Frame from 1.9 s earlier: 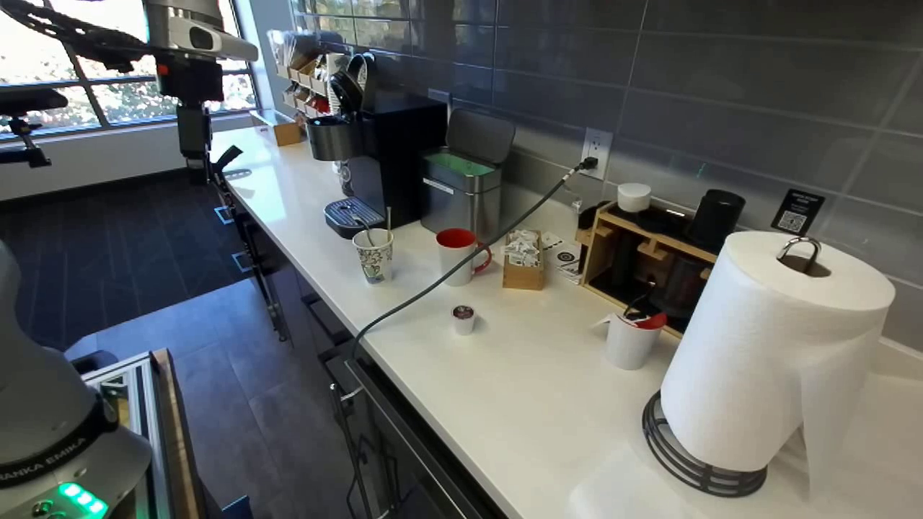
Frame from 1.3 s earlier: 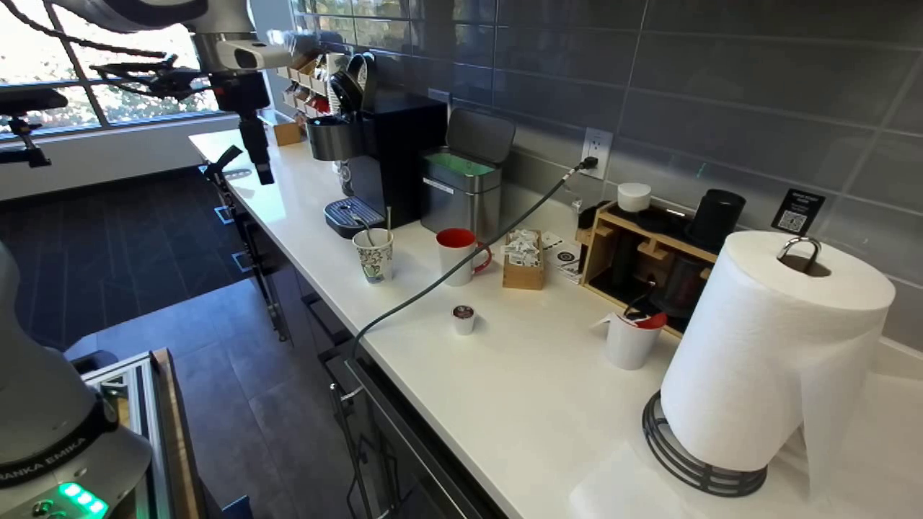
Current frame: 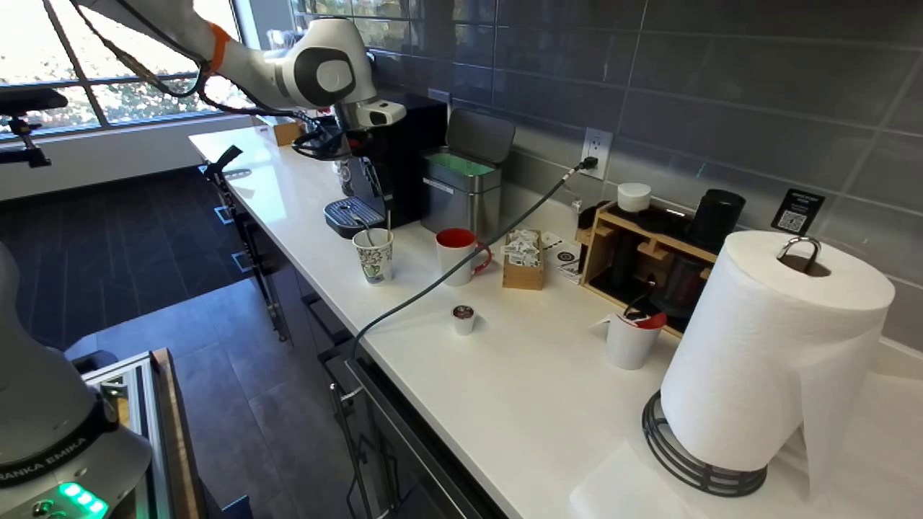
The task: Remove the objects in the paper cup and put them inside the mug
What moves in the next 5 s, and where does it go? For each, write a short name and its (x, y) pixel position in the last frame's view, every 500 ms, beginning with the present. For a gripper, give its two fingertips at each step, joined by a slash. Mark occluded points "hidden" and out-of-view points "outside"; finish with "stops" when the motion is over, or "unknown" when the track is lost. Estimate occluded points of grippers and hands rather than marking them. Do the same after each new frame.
wooden stir stick: (388, 241) (388, 241) (388, 241) (387, 242) (387, 244) (387, 245) (386, 246) (385, 237) (386, 221) (393, 205) (424, 191)
gripper: (391, 209)/(380, 197) (394, 215)/(383, 203) (385, 223)/(379, 214) (389, 215)/(382, 205) (390, 218)/(384, 208) (387, 218)/(384, 210) (393, 222)/(393, 214) (394, 224)/(394, 223) (394, 219)/(394, 218) (392, 173)/(391, 173) (418, 145)/(418, 145)

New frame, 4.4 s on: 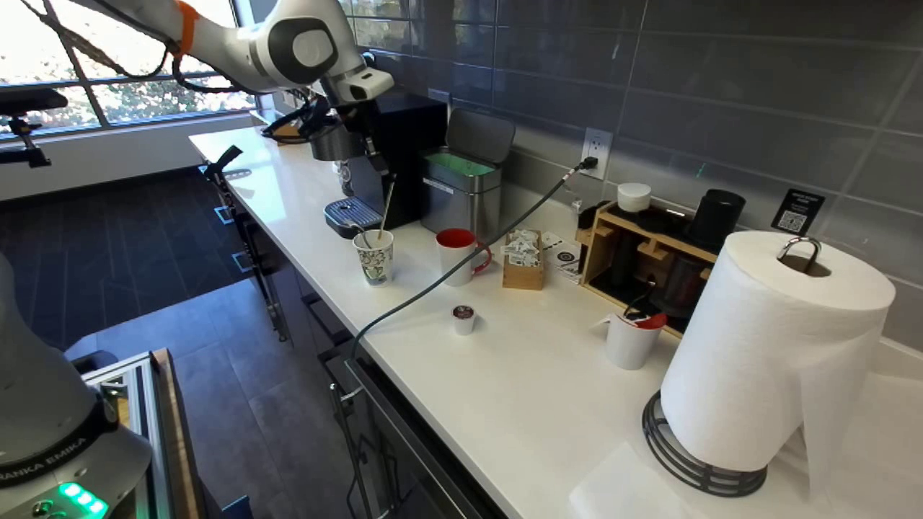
wooden stir stick: (387, 208) (417, 194) (446, 185) (462, 211) (469, 231) (469, 244) stops
gripper: (391, 183)/(391, 183) (410, 147)/(410, 146) (445, 159)/(445, 159) (462, 182)/(462, 181) (445, 190)/(444, 184) (394, 195)/(393, 184) (355, 211)/(366, 191) (351, 217)/(364, 193) (341, 221)/(358, 198) (349, 231)/(363, 214) (365, 224)/(368, 221)

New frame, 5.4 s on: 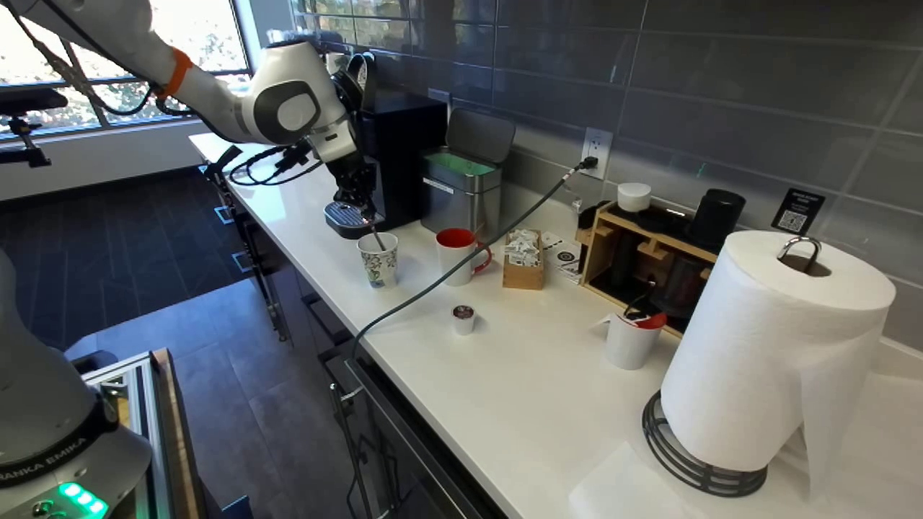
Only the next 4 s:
metal spoon: (379, 239) (393, 209) (403, 180) (437, 191) (456, 221) (448, 238) stops
gripper: (372, 214)/(373, 213) (387, 183)/(388, 181) (397, 152)/(398, 150) (435, 170)/(436, 169) (453, 196)/(453, 194) (446, 213)/(447, 212) (444, 220)/(454, 211) (415, 203)/(431, 183) (387, 197)/(392, 173)

